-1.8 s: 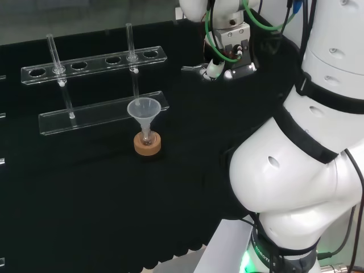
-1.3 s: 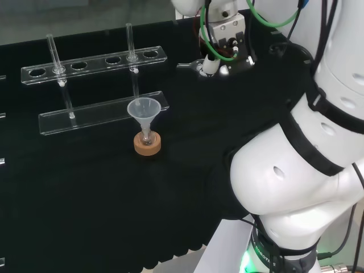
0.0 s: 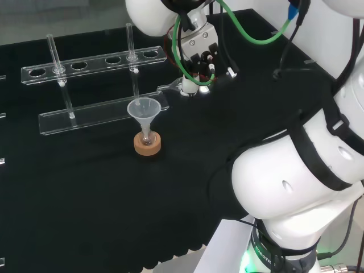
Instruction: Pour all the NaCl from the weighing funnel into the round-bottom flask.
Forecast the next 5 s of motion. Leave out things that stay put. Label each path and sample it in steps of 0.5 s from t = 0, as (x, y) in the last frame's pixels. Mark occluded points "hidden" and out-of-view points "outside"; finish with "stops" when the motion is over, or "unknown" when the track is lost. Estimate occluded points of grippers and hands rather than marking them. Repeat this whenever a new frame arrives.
clear glass weighing funnel: (179, 85) (174, 89) (170, 92) (169, 94) (168, 94) (166, 93) (166, 93) (164, 93) (162, 94) (164, 93) (166, 91)
robot's hand: (191, 95) (187, 98) (184, 100) (185, 100) (184, 99) (182, 98) (183, 97) (182, 96) (179, 95) (171, 87) (172, 78)

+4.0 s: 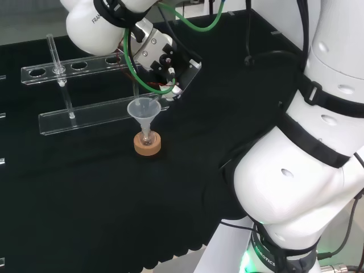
robot's hand: (179, 95) (171, 87) (172, 78) (185, 90) (173, 90) (173, 90) (173, 88) (173, 85) (171, 82) (169, 79) (168, 79)

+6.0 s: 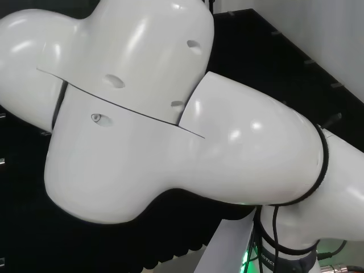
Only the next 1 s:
robot's hand: (167, 78) (170, 76) (177, 73)

